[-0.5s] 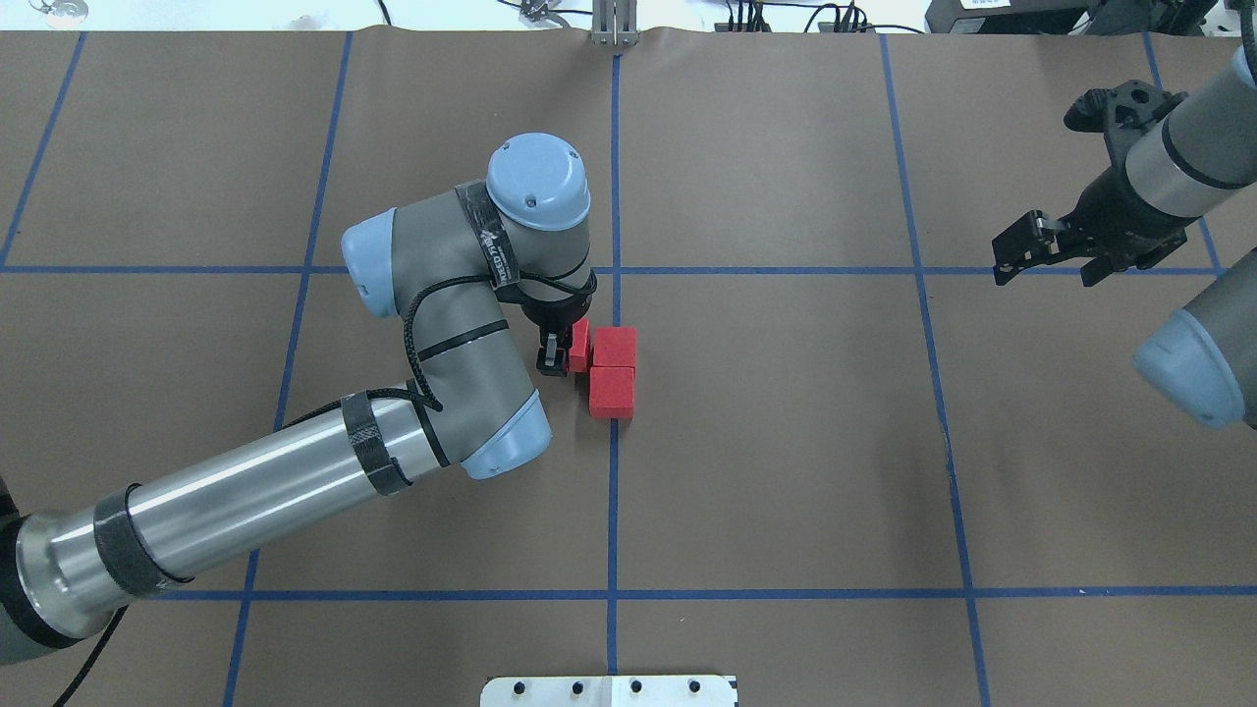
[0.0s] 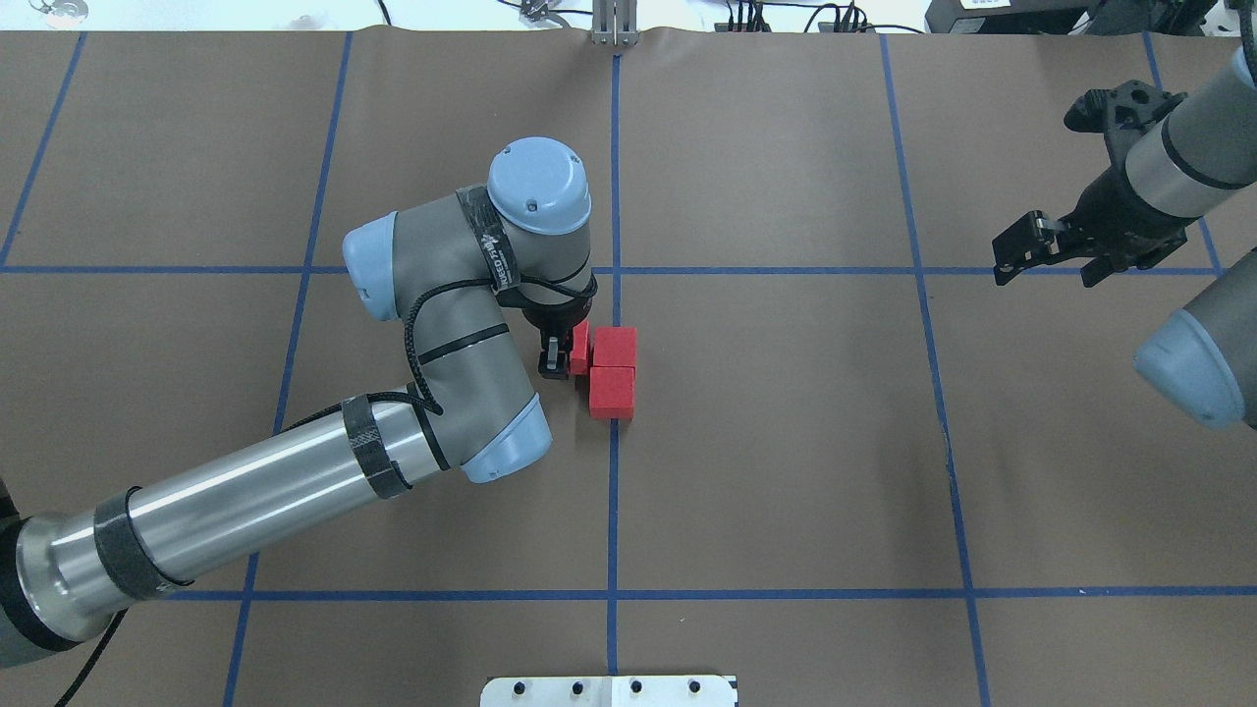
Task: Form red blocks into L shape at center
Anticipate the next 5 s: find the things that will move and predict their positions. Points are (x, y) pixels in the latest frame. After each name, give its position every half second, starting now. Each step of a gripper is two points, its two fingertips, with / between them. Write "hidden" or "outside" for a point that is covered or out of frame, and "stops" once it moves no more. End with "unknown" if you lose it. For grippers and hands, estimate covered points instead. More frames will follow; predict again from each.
robot's left gripper: (562, 369)/(567, 332) (564, 371)/(568, 334) (565, 372)/(569, 335) (563, 383)/(571, 318) (563, 379)/(571, 313) (511, 400)/(532, 332) (318, 461)/(384, 400) (110, 425)/(201, 396) outside/(24, 366) outside outside
robot's right gripper: (1001, 280)/(1082, 281) (1001, 280)/(1082, 281) (1001, 280)/(1082, 281) (1001, 280)/(1082, 281) (1001, 280)/(1082, 281) (1001, 280)/(1083, 280) (1003, 280)/(1085, 280) (1010, 280)/(1092, 281) (1084, 269)/(1167, 266) (1244, 241)/outside outside

